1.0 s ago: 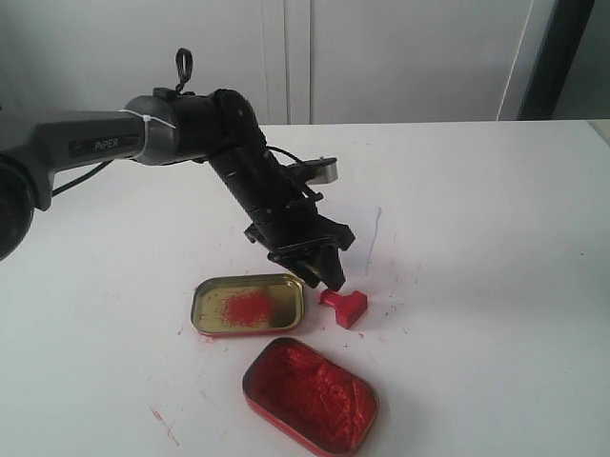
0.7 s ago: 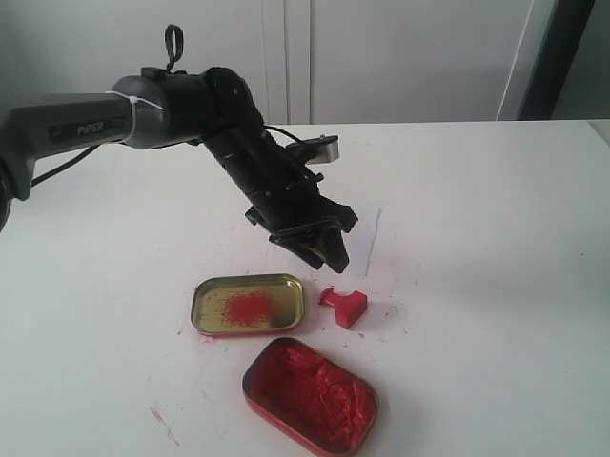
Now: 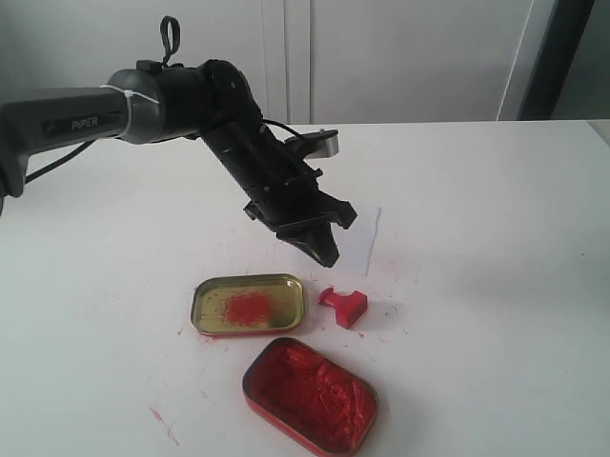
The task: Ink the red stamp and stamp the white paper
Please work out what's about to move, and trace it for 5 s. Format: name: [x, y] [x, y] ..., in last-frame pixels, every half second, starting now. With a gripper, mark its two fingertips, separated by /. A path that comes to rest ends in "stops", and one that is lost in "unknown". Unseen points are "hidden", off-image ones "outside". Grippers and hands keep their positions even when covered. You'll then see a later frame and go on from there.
robot's left gripper: [334, 262]/[336, 262] [309, 251]/[311, 251] [258, 228]/[261, 228] [197, 201]/[201, 201] [109, 178]/[112, 178] [54, 192]/[58, 192] [9, 220]/[14, 220] outside outside outside outside

